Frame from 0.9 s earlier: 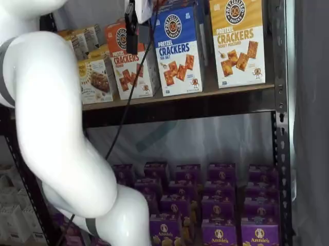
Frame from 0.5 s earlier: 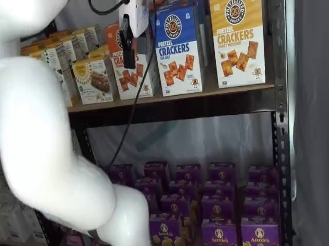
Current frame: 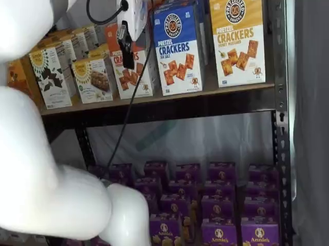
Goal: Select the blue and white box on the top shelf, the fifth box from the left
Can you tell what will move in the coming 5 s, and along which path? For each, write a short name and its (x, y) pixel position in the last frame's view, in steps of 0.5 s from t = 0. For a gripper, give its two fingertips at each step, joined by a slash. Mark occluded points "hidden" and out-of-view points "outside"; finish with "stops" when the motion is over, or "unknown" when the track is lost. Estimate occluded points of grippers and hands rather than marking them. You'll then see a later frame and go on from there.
gripper: (128, 69)/(132, 66) (133, 52)/(137, 49) (137, 34)/(141, 33) (143, 24)/(147, 22) (151, 24)/(155, 22) (158, 24)/(161, 23) (162, 27)/(166, 24) (163, 31)/(167, 27) (163, 34)/(167, 30) stops

